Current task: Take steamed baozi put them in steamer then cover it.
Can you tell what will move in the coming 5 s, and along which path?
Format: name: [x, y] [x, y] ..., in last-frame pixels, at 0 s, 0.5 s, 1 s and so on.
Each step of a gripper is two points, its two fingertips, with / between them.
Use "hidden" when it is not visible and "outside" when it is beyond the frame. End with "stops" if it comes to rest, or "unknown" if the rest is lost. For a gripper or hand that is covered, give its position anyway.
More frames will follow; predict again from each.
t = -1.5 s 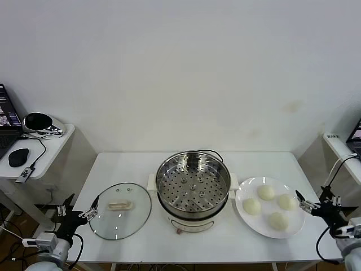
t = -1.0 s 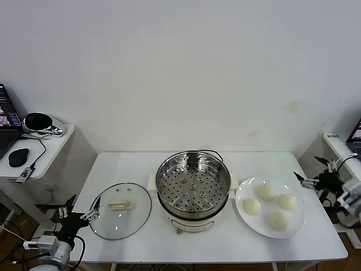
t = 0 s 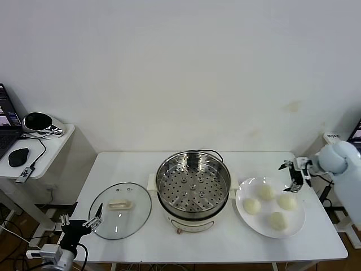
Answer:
white baozi: [266, 193] [266, 193] [266, 193] [265, 191] [267, 184] [247, 156] [218, 143] [199, 152] [193, 161] [190, 164] [187, 166]
robot's right gripper: [277, 175]/[281, 194] [268, 181]/[272, 199] [266, 184]/[269, 202] [266, 186]/[268, 198] [267, 175]/[268, 187] [240, 142]/[243, 154] [204, 141]/[214, 151] [189, 155]/[203, 159] [187, 163]/[200, 165] [182, 167]/[195, 170] [177, 166]/[196, 170]

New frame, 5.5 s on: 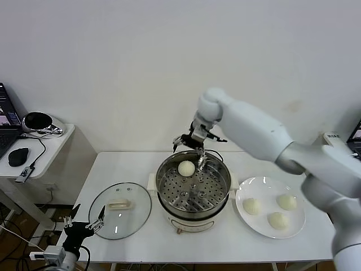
white baozi: [252, 206] [252, 206] [252, 206] [252, 206] [252, 206] [252, 206] [252, 206] [253, 203] [257, 186] [239, 164] [209, 169]
robot's left gripper: [81, 204]/[105, 206] [85, 201]/[110, 204] [87, 203]/[112, 206] [87, 205]/[111, 208] [87, 206]/[111, 209] [87, 208]/[111, 211] [88, 208]/[112, 211] [88, 208]/[112, 210] [88, 204]/[112, 207] [81, 197]/[106, 200] [79, 192]/[104, 194]
robot's right gripper: [182, 145]/[200, 158] [233, 139]/[242, 160] [262, 165]/[267, 187] [263, 183]/[268, 204] [255, 191]/[260, 211] [252, 197]/[256, 216] [252, 198]/[256, 217] [255, 198]/[258, 212] [259, 176]/[261, 190] [236, 153]/[239, 168] [203, 161]/[206, 174]

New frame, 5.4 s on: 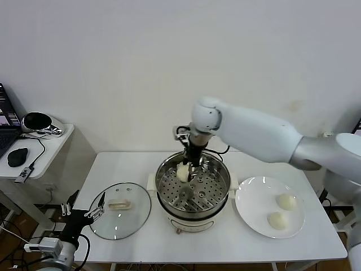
white baozi: [184, 173] [180, 178] [175, 183] [171, 187] stops
white baozi: [278, 221] [278, 221] [278, 221] [278, 221] [278, 221] [278, 221] [278, 221] [278, 221] [278, 220] [260, 204] [238, 184]
robot's left gripper: [79, 190]/[105, 193] [80, 190]/[105, 192] [81, 190]/[106, 192] [82, 191]/[107, 193] [87, 196]/[112, 198] [88, 202]/[112, 204] [88, 204]/[113, 207] [88, 205]/[112, 208] [90, 206]/[113, 209] [90, 204]/[114, 207] [89, 202]/[113, 205]
robot's right gripper: [184, 170]/[187, 183] [173, 178]/[176, 191] [170, 177]/[175, 195] [191, 161]/[197, 182] [247, 165]/[254, 186] [271, 189]/[279, 211] [279, 206]/[287, 227] [277, 210]/[284, 231] [277, 214]/[282, 230] [279, 204]/[283, 216] [251, 164]/[256, 176]

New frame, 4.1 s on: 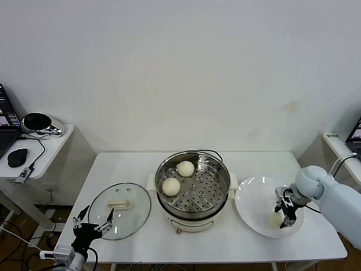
white baozi: [278, 220] [255, 200] [233, 180] [211, 160] [189, 176] [187, 193] [188, 196] [190, 199] stops
robot's left gripper: [90, 206]/[114, 209] [90, 203]/[114, 206] [88, 202]/[112, 205] [84, 201]/[109, 202] [83, 199]/[108, 200] [84, 199]/[109, 200] [84, 199]/[109, 200] [85, 199]/[109, 200] [88, 198]/[112, 200] [90, 199]/[114, 202] [91, 203]/[115, 206]
robot's right gripper: [277, 214]/[282, 228] [277, 197]/[281, 209] [242, 159]/[248, 171] [203, 158]/[215, 165] [182, 177]/[196, 178] [180, 195]/[195, 194] [184, 204]/[198, 203] [181, 199]/[203, 199] [202, 170]/[222, 183] [256, 162]/[265, 183] [279, 180]/[284, 200]

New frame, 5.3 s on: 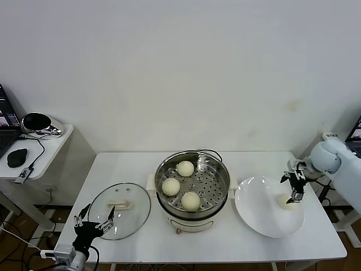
white baozi: [287, 202] [287, 202] [287, 202] [285, 200] [271, 183] [253, 169] [224, 163] [210, 169] [208, 178] [209, 182] [209, 182]
robot's left gripper: [91, 204]/[115, 207] [91, 205]/[115, 208] [91, 206]/[115, 209] [91, 206]/[115, 209] [93, 204]/[117, 207] [90, 198]/[115, 201] [87, 195]/[112, 198] [88, 195]/[113, 198] [90, 195]/[115, 198] [90, 196]/[115, 199] [97, 198]/[121, 201]
robot's right gripper: [283, 184]/[288, 204] [283, 189]/[289, 208] [283, 193]/[289, 212] [284, 195]/[289, 209] [282, 188]/[285, 199] [249, 161]/[252, 172] [221, 155]/[224, 166] [211, 167]/[214, 178] [209, 176]/[213, 187] [210, 168]/[215, 188] [221, 133]/[219, 154]

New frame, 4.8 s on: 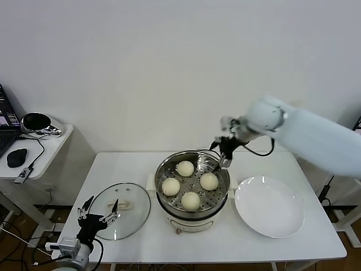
robot's left gripper: [93, 196]/[118, 200] [100, 198]/[123, 202] [100, 195]/[124, 200] [97, 190]/[119, 201] [104, 195]/[113, 208] [109, 199]/[115, 212] [111, 196]/[116, 209] [109, 191]/[114, 204] [110, 188]/[116, 201] [109, 183]/[115, 195] [111, 187]/[116, 195]
robot's right gripper: [213, 151]/[215, 171] [239, 119]/[229, 140] [282, 131]/[261, 141] [306, 177]/[285, 175] [311, 189]/[290, 186] [311, 197]/[290, 192] [311, 200]/[290, 195] [312, 203]/[291, 198] [313, 205]/[291, 200] [311, 206]/[290, 201] [310, 207]/[289, 202]

